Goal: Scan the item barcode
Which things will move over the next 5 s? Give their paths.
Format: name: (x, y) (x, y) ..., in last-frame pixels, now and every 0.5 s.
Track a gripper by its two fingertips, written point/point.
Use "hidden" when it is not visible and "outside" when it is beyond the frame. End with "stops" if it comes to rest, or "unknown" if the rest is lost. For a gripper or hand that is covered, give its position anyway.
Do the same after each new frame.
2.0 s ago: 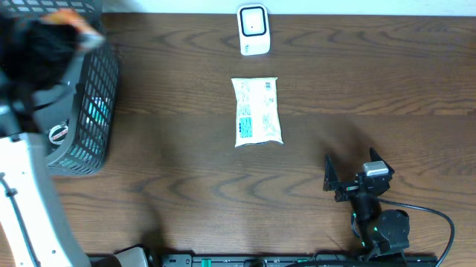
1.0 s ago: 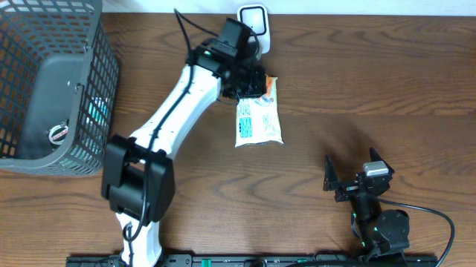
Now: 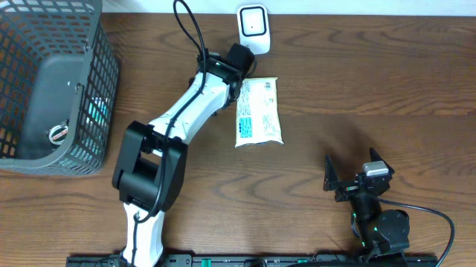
small orange pack: hidden hidden (209, 104) (210, 104) (218, 106) (225, 108) stops
robot's left gripper: (196, 94)/(198, 94) (200, 103)/(214, 104) (191, 85)/(206, 83) (190, 92)/(191, 91) (214, 107)/(215, 107) (208, 93)/(217, 92) (115, 29)/(146, 18) (37, 113)/(53, 79) (56, 149)/(60, 112) (65, 161)/(65, 126) (75, 164)/(74, 130)

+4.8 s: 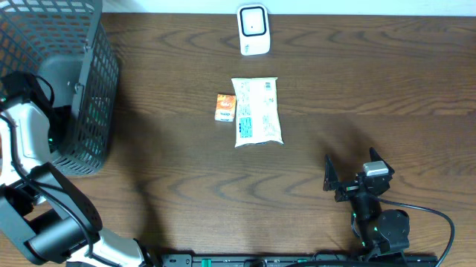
long teal wrapped packet: (82, 150) hidden hidden hidden (97, 47) (213, 87) (289, 113) (298, 116) stops
robot's left gripper: (71, 162)/(70, 128) (77, 162)/(77, 134) (77, 145)/(77, 144) (28, 87)/(28, 85) (160, 36)/(161, 35) (281, 91)/(282, 91) (290, 88)/(291, 88) (271, 80)/(287, 80) (68, 6)/outside outside/(13, 50) (61, 116)/(86, 95)

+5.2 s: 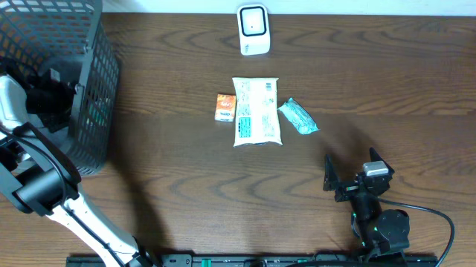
small teal tissue pack: (97, 111) (97, 111) (92, 104) (61, 61) (37, 12) (184, 18) (289, 52) (310, 84) (315, 99) stops
robot's left gripper: (75, 119)/(98, 100) (81, 115)/(101, 100) (97, 116)/(101, 113) (58, 74)/(59, 72) (3, 3)/(4, 0) (180, 22)/(182, 21) (283, 56)/(286, 56) (303, 88)/(316, 86) (280, 62)/(299, 59) outside outside/(18, 47)

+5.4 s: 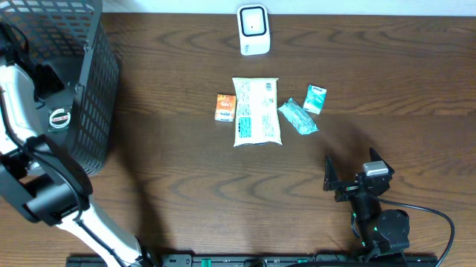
dark packet with round white label: (59, 119) (59, 119) (59, 119) (59, 119) hidden hidden hidden (198, 99) (199, 102) (200, 104) (201, 105)
robot's left gripper: (18, 107)/(52, 92) (38, 113)/(71, 104) (49, 123)/(78, 117) (51, 123)/(69, 118) (7, 31)/(25, 18) (153, 38)/(172, 32) (195, 93)/(214, 93) (186, 94)/(206, 95) (180, 96)/(213, 98) (148, 99)/(191, 100) (131, 149)/(176, 148)

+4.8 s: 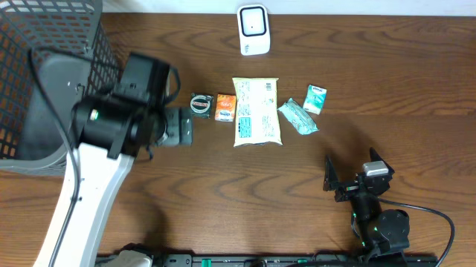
robot's left gripper: (137, 129)/(182, 130) (125, 164)/(170, 161) stops
robot's right gripper: (327, 156)/(367, 149) (327, 156)/(367, 149) (311, 165)/(342, 147) (338, 177)/(370, 144) (329, 137)/(373, 113) (295, 122)/(327, 105) (278, 119)/(302, 116) (277, 118)/(301, 117) (277, 118)/(301, 117) (277, 118)/(301, 117) (276, 114)/(299, 113)

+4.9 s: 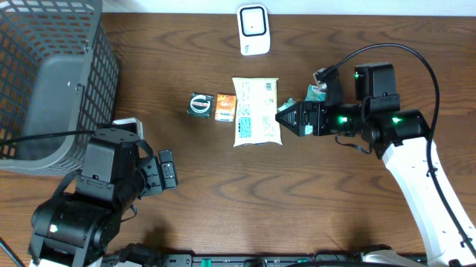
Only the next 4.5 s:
long teal wrapped packet: (298, 116) (298, 116) (298, 116) hidden hidden (298, 116) (298, 116) (296, 119) (295, 125) (295, 127)
robot's right gripper: (277, 117)/(301, 116) (271, 109)/(290, 104) (271, 112)/(290, 108) (271, 111)/(290, 107) (249, 132)/(268, 128) (259, 111)/(292, 109) (296, 98)/(320, 99) (295, 121)/(300, 121) (291, 145)/(295, 145) (293, 118)/(310, 119)

